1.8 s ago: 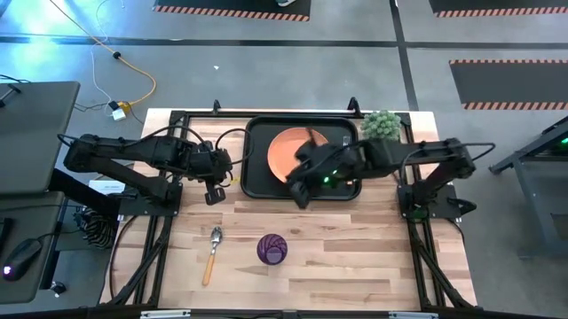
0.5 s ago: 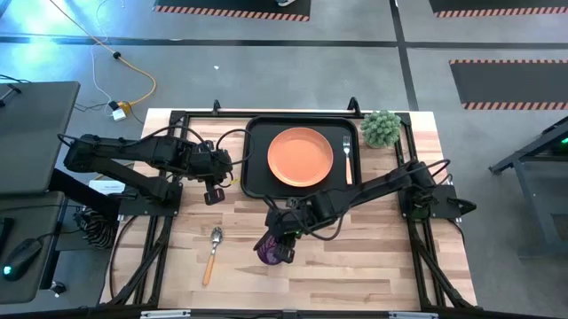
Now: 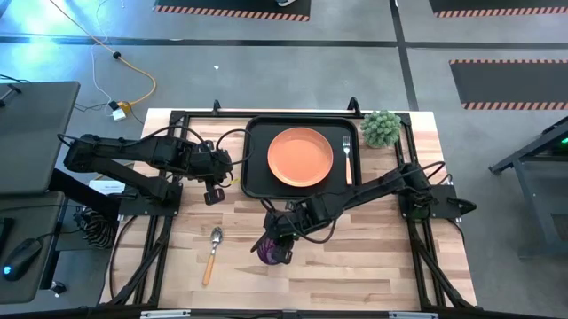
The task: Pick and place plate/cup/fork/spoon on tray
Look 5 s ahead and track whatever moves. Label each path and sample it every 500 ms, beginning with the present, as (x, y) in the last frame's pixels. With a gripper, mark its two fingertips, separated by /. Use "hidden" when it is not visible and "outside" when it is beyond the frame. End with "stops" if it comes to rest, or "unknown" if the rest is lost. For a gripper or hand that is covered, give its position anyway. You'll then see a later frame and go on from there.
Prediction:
purple cup: (272, 249) (273, 249) (269, 229) (274, 188) (280, 152) (286, 128) (282, 113) (280, 115) (279, 122) (278, 128) (278, 132)
robot's left gripper: (226, 175)/(226, 176) (226, 175)/(226, 176) (226, 171)/(226, 172) (225, 154)/(225, 155) (224, 136)/(225, 139) (242, 103)/(246, 106) (246, 86)/(250, 89) (252, 97)/(256, 99) (262, 111)/(266, 114) (264, 118)/(268, 121) (266, 122)/(270, 125)
robot's right gripper: (275, 243)/(277, 237) (276, 236)/(276, 236) (274, 216)/(274, 216) (277, 174)/(277, 174) (284, 138)/(284, 138) (293, 116)/(293, 116) (288, 100)/(289, 100) (284, 101)/(284, 101) (290, 113)/(290, 113) (285, 119)/(285, 119) (285, 121)/(285, 121)

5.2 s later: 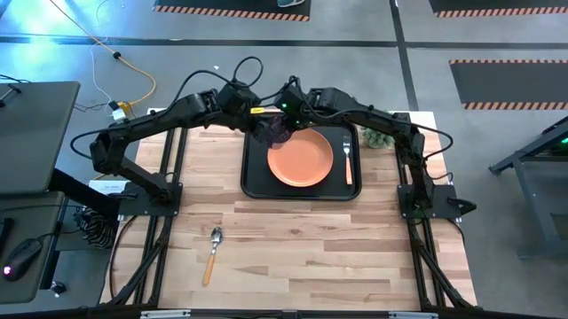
purple cup: (279, 133) (278, 137) (277, 136) (276, 130) (276, 122) (272, 121) (268, 121) stops
robot's left gripper: (266, 124)/(268, 126) (264, 134)/(266, 136) (263, 130)/(265, 133) (260, 124)/(263, 126) (262, 114)/(264, 116) (254, 107)/(256, 110) (246, 98)/(249, 100) stops
robot's right gripper: (285, 122)/(285, 122) (283, 126)/(283, 126) (283, 125)/(283, 125) (282, 119)/(282, 119) (285, 112)/(285, 112) (279, 100)/(279, 100) (275, 106)/(275, 106) (274, 115)/(274, 115) stops

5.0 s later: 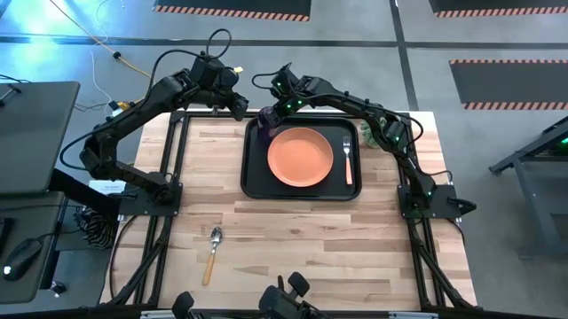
robot's left gripper: (245, 99)/(247, 101) (245, 99)/(247, 101) (245, 99)/(247, 101) (245, 99)/(247, 101) (245, 99)/(247, 101) (245, 98)/(247, 101) (231, 117)/(234, 119) (222, 147)/(225, 148) (215, 176)/(217, 178) (209, 202)/(211, 204) (195, 226)/(197, 228)
robot's right gripper: (274, 114)/(275, 113) (273, 113)/(274, 112) (268, 114)/(271, 112) (268, 115)/(271, 113) (269, 114)/(272, 112) (274, 108)/(277, 106) (292, 110)/(295, 108) (310, 113)/(313, 110) (317, 124)/(320, 120) (312, 140)/(315, 137) (309, 156)/(313, 152)

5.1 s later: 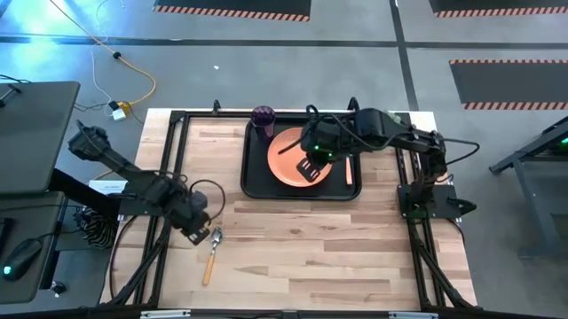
robot's left gripper: (192, 229)/(194, 231) (186, 242)/(191, 247) (196, 252)/(204, 257) (203, 257)/(211, 260) (206, 264)/(214, 266) (206, 272)/(214, 274) (210, 274)/(211, 274) (211, 274)/(211, 274) (208, 272)/(212, 273) (212, 264)/(217, 266) (212, 263)/(218, 265)
robot's right gripper: (309, 158)/(312, 154) (308, 170)/(312, 166) (308, 176)/(312, 172) stops

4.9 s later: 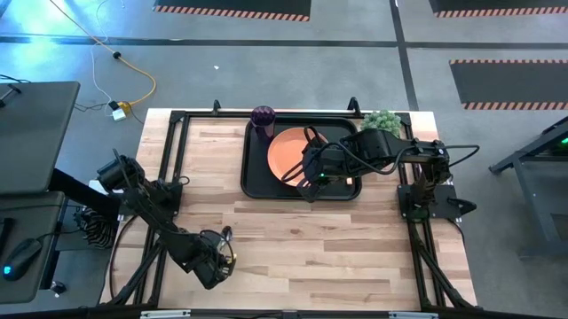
spoon with orange handle: (218, 253) (217, 253) (219, 249) (221, 250) (234, 239) (247, 227) (254, 220) (259, 214) (264, 208) (267, 203) (269, 196)
robot's left gripper: (213, 264)/(218, 265) (212, 261)/(215, 262) (214, 260)/(216, 261) (219, 262)/(220, 263) (231, 251)/(233, 253) (241, 239)/(243, 241) (248, 232)/(250, 234) (254, 226)/(256, 228) (257, 222)/(259, 223) (261, 217)/(262, 218) (263, 210)/(265, 211)
robot's right gripper: (307, 177)/(311, 172) (307, 176)/(311, 172) (307, 176)/(311, 172) (308, 189)/(312, 185) (314, 208)/(319, 204) (318, 231)/(322, 228) (301, 250)/(306, 249) (284, 234)/(288, 233) (300, 191)/(304, 189) (340, 171)/(345, 170) (336, 183)/(339, 183)

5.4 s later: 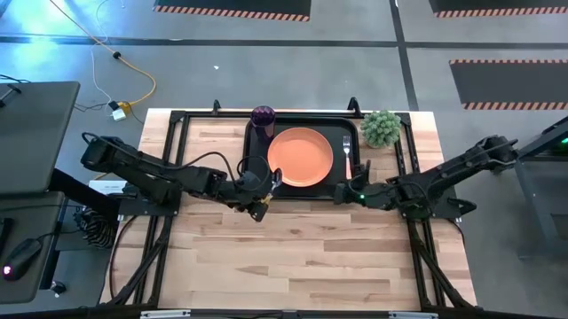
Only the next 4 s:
spoon with orange handle: (271, 191) (274, 189) (275, 189) (276, 190) (278, 190) (281, 191) (284, 191) (298, 179) (321, 159)
robot's left gripper: (264, 206)/(266, 207) (270, 204)/(272, 205) (271, 204)/(272, 205) (272, 205)/(273, 206) (275, 202)/(276, 204) (275, 203)/(276, 204) (276, 203)/(277, 204) (276, 196)/(277, 197) (276, 179)/(277, 180)
robot's right gripper: (319, 185)/(321, 185) (301, 188)/(305, 187) (278, 193)/(283, 192) (276, 189)/(281, 187) (276, 186)/(281, 185) (277, 185)/(278, 185) (277, 186)/(277, 186) (290, 172)/(290, 172) (321, 147)/(321, 147)

